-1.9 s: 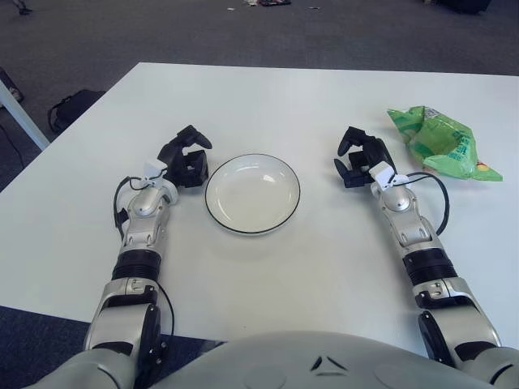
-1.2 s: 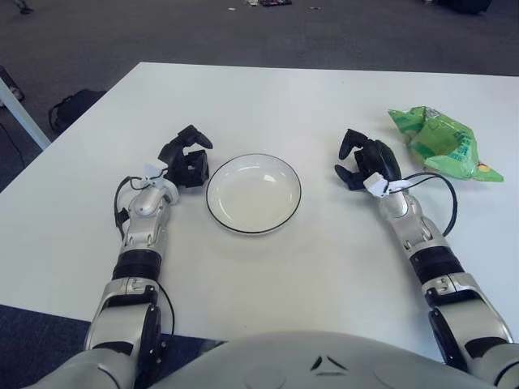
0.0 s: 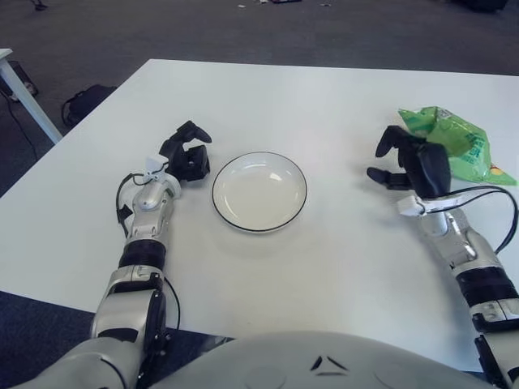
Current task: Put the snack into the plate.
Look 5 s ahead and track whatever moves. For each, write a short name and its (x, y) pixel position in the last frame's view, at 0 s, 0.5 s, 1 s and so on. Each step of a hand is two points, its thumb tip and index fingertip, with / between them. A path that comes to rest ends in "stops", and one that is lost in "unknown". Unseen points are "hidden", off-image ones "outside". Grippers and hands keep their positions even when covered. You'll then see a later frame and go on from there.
right robot hand: (367, 170)/(377, 156) (392, 152)/(405, 135) (410, 148)/(427, 127) (423, 142)/(441, 113) (426, 142)/(437, 100) (426, 142)/(435, 93) (424, 151)/(437, 106) (420, 156)/(429, 112) (419, 154)/(428, 114) (420, 153)/(431, 116) (419, 154)/(433, 125)

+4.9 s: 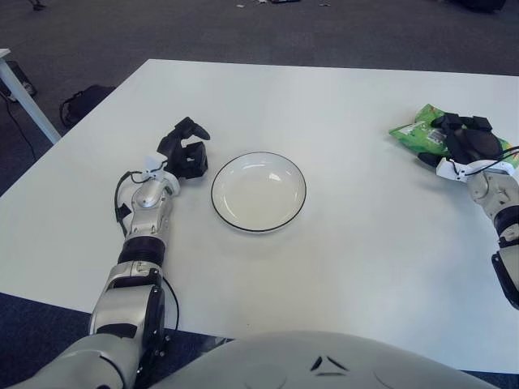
green snack bag: (451, 139) (454, 140) (452, 139) (430, 136) (411, 132) (392, 124) (365, 115) (337, 112) (313, 118) (289, 124) (273, 135)
right robot hand: (418, 155)/(431, 124) (427, 152)/(437, 127) (427, 149)/(436, 124) (409, 138)/(418, 113) (392, 128)/(399, 103) (373, 118)/(379, 93) (347, 108)/(351, 81) (321, 108)/(322, 79) (299, 116)/(296, 88) (277, 125)/(269, 96) (265, 137)/(252, 108)

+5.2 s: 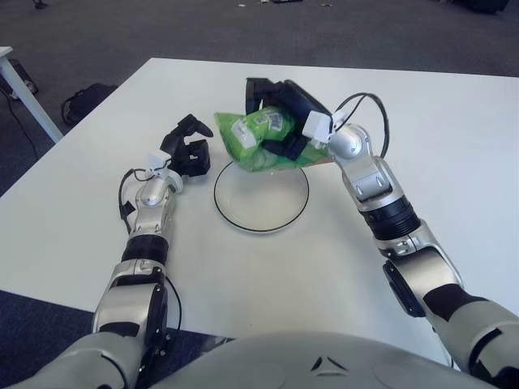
green snack bag: (268, 140) (254, 157) (252, 170) (253, 183) stops
left robot hand: (205, 142)/(213, 136) (207, 143)/(215, 136) (211, 143)/(215, 135) (211, 140)/(214, 132) (213, 143)/(217, 135) (214, 143)/(219, 135) (217, 143)/(221, 135) (216, 144)/(220, 136) (215, 144)/(219, 137) stops
right robot hand: (262, 143)/(248, 114) (255, 164)/(234, 137) (255, 179)/(232, 153) (261, 201)/(227, 167) (270, 207)/(220, 158) (278, 203)/(220, 144) (292, 188)/(230, 119) (316, 159)/(268, 91) (345, 136)/(317, 78) (360, 113)/(357, 73) (365, 111)/(373, 96)

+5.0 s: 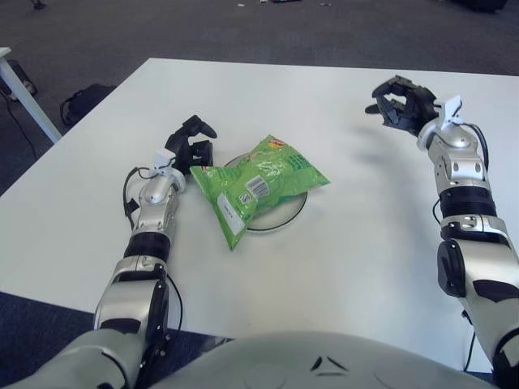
right robot hand: (365, 111)/(373, 96) (370, 136)/(388, 116) (375, 151)/(390, 129) (375, 160)/(382, 141) (369, 158)/(372, 144) (362, 153)/(365, 143) (355, 150)/(359, 144) (349, 156)/(353, 151) (348, 158)/(353, 153) (350, 157)/(355, 152) (353, 155)/(357, 152)

